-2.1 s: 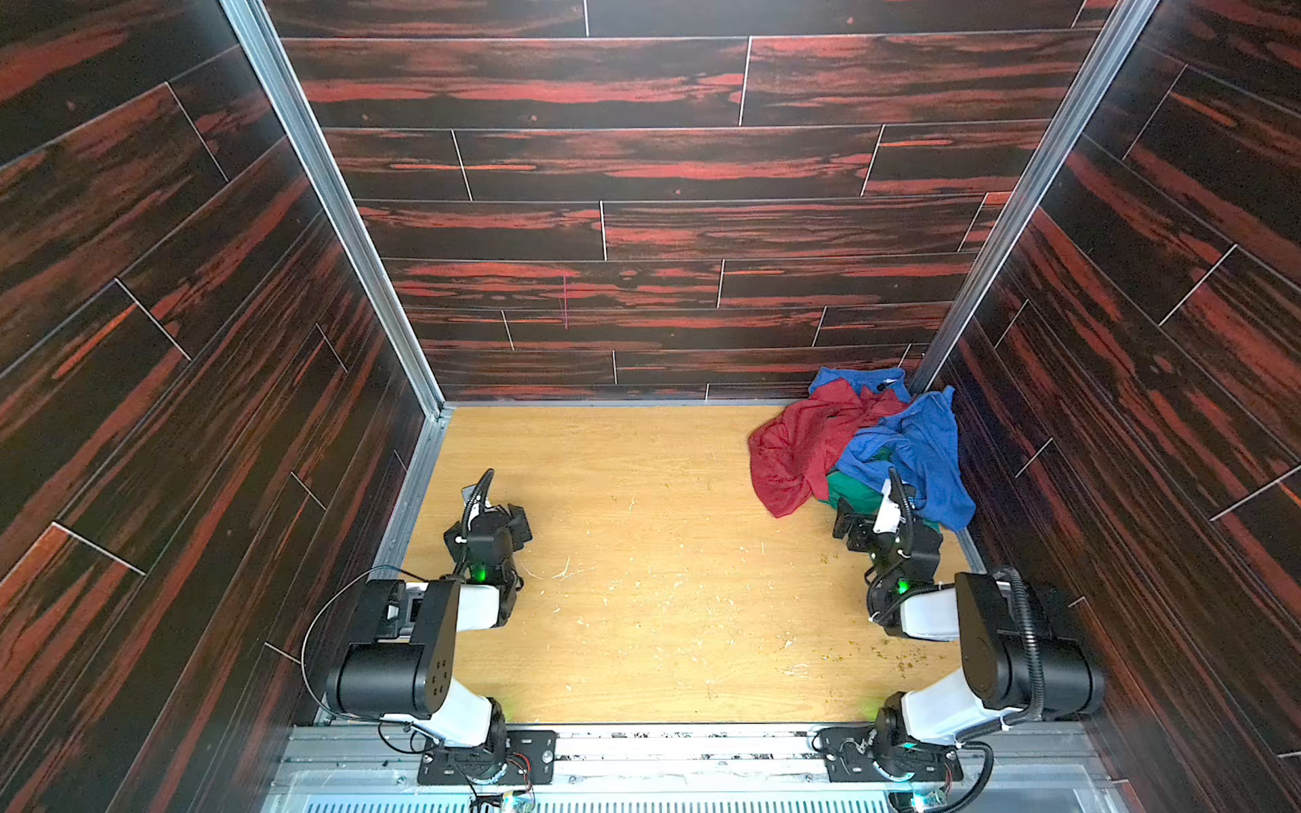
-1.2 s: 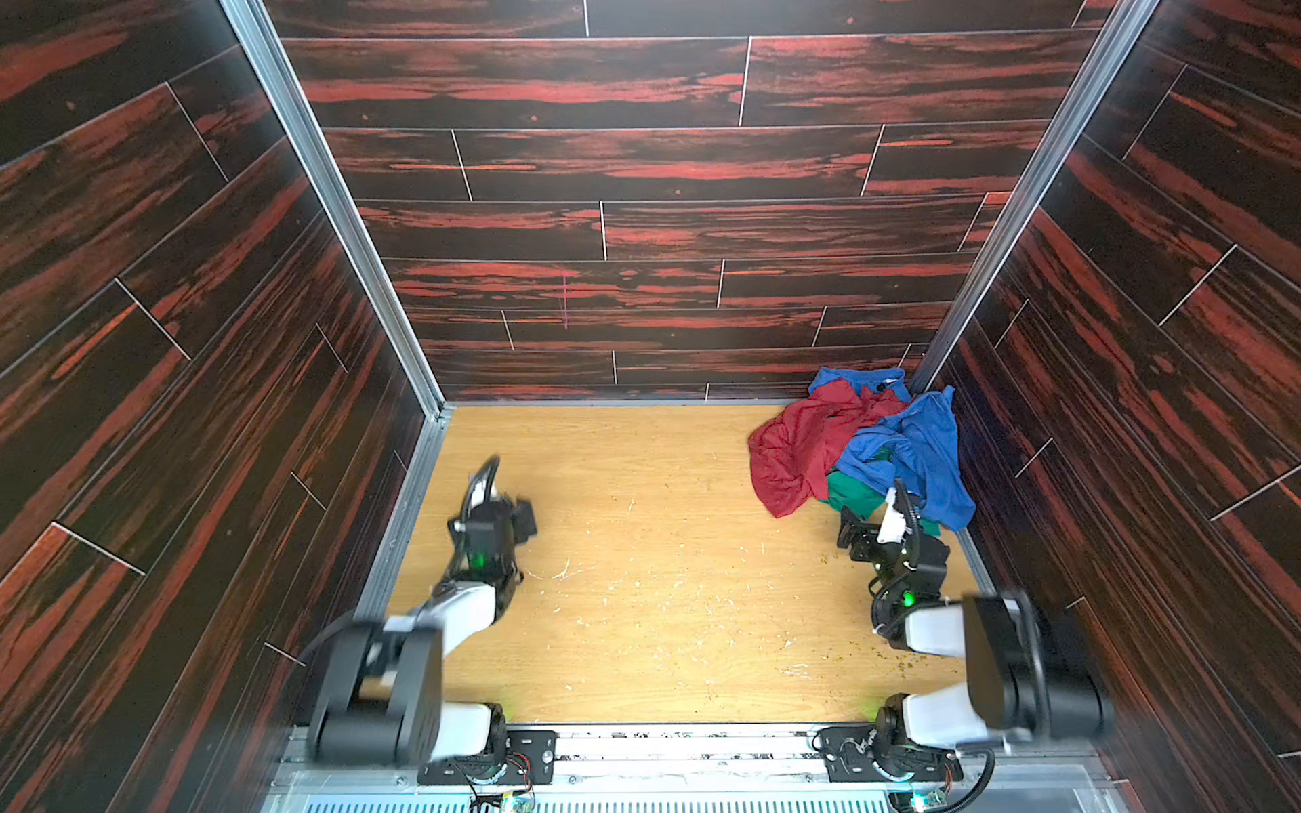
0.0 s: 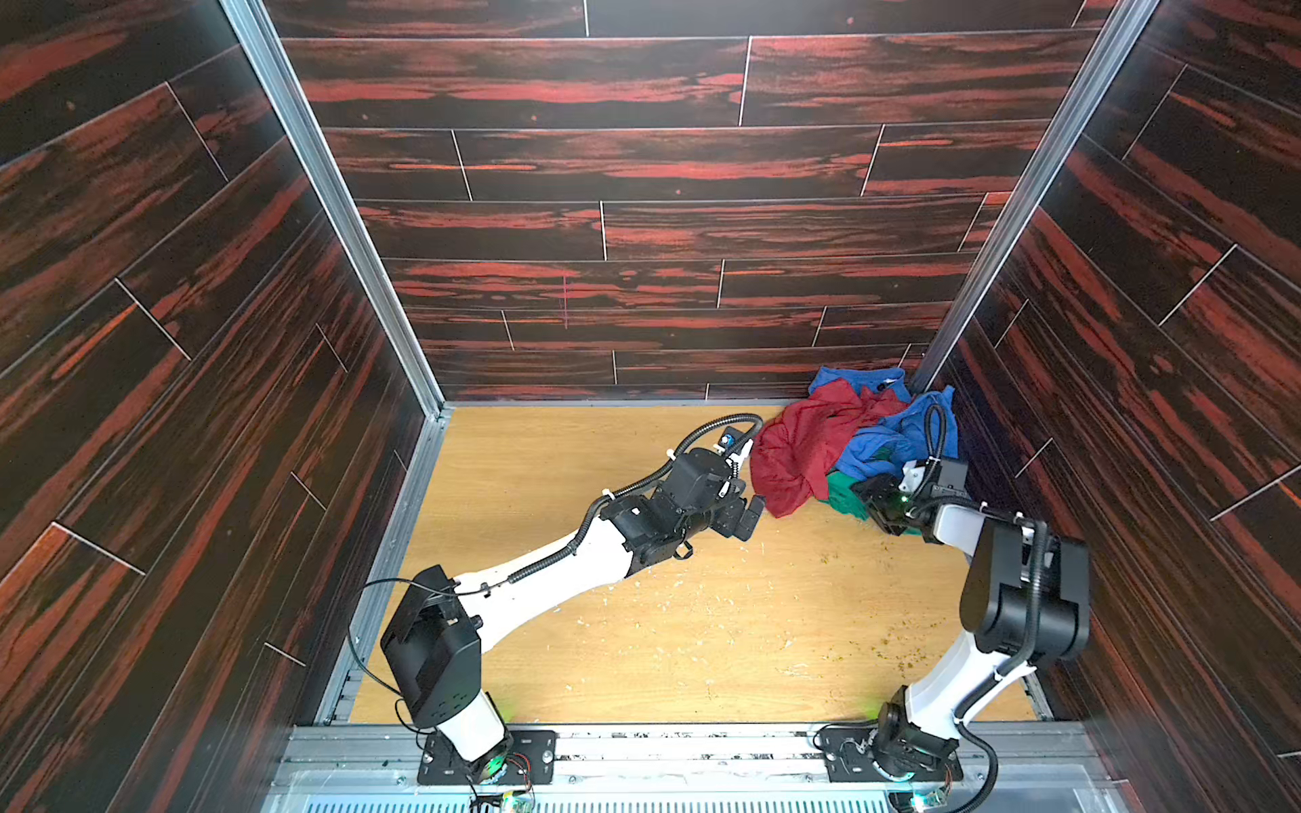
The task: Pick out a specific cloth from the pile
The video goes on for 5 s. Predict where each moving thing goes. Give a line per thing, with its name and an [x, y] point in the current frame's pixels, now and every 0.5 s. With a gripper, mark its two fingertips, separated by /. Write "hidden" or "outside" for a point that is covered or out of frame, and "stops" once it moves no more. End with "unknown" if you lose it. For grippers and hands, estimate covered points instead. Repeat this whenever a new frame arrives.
green cloth: [880, 494] [880, 494] [878, 492] [836, 315] [632, 468] [632, 506] [631, 508] [630, 508] [624, 487] [602, 453] [557, 465]
left gripper: [738, 506]/[752, 526] [730, 506]/[744, 528] [724, 504]/[738, 528] [679, 484]/[709, 486] [545, 494]/[596, 490] [588, 518]/[608, 535] [582, 542]/[610, 546] [590, 538]/[614, 538] [585, 465]/[601, 465] [565, 346]/[577, 346] [558, 358]/[570, 358]
right gripper: [856, 488]/[878, 518] [866, 484]/[882, 506] [876, 470]/[884, 480] [840, 189]/[844, 199] [638, 336]/[640, 346] [655, 457]/[675, 478] [699, 523]/[714, 534] [701, 529]/[716, 539] [699, 520]/[713, 530] stops

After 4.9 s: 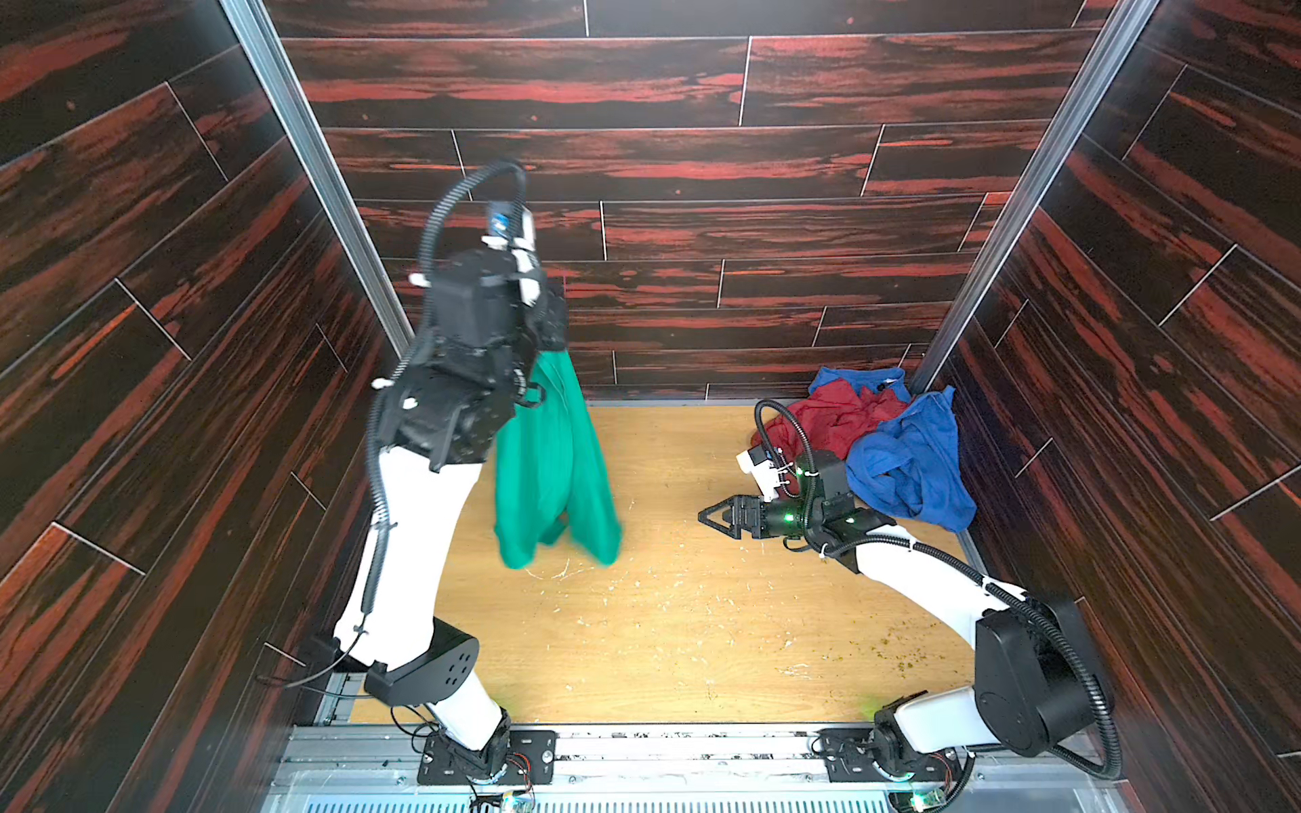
green cloth: [553, 459] [573, 490] [565, 507] [561, 514] [563, 516] [563, 516] [563, 516] [564, 516] [567, 512] [561, 508] [553, 508]
left gripper: [549, 346]/[561, 346] [594, 406]/[604, 406] [531, 465]/[540, 465] [518, 496]/[545, 488] [581, 518]/[612, 520] [561, 516]/[592, 518] [584, 542]/[612, 544] [607, 551]/[630, 555] [614, 551]/[626, 553] [579, 512]/[589, 510] [563, 492]/[565, 500]

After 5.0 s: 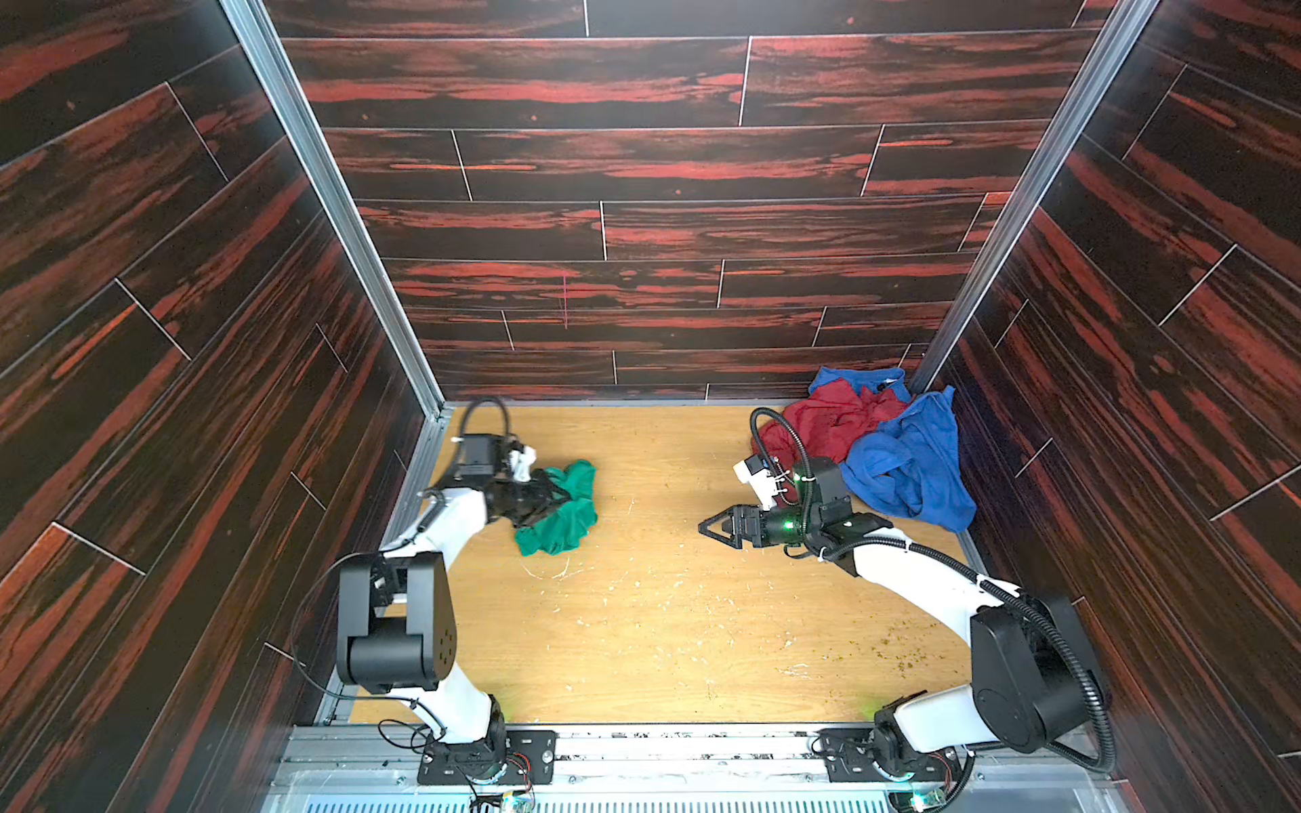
green cloth: [553, 508] [508, 522] [500, 526] [498, 526] [500, 526] [499, 517] [493, 476] [490, 464] [490, 469] stops
left gripper: [563, 492]/[565, 500] [520, 514]/[516, 524] [535, 518]/[528, 528] [516, 512]/[508, 522] [514, 514]/[506, 524] [509, 496]/[500, 504] [502, 438]/[494, 446] [502, 435]/[492, 445] [503, 441]/[485, 461] [480, 472]/[485, 486] [450, 534]/[515, 517]
right gripper: [697, 526]/[712, 535] [697, 526]/[712, 535] [697, 524]/[712, 535] [697, 524]/[712, 535] [697, 526]/[712, 535] [699, 530]/[712, 538] [698, 525]/[712, 534] [703, 520]/[716, 530] [710, 515]/[724, 525] [758, 510]/[784, 522] [834, 519]/[879, 534]

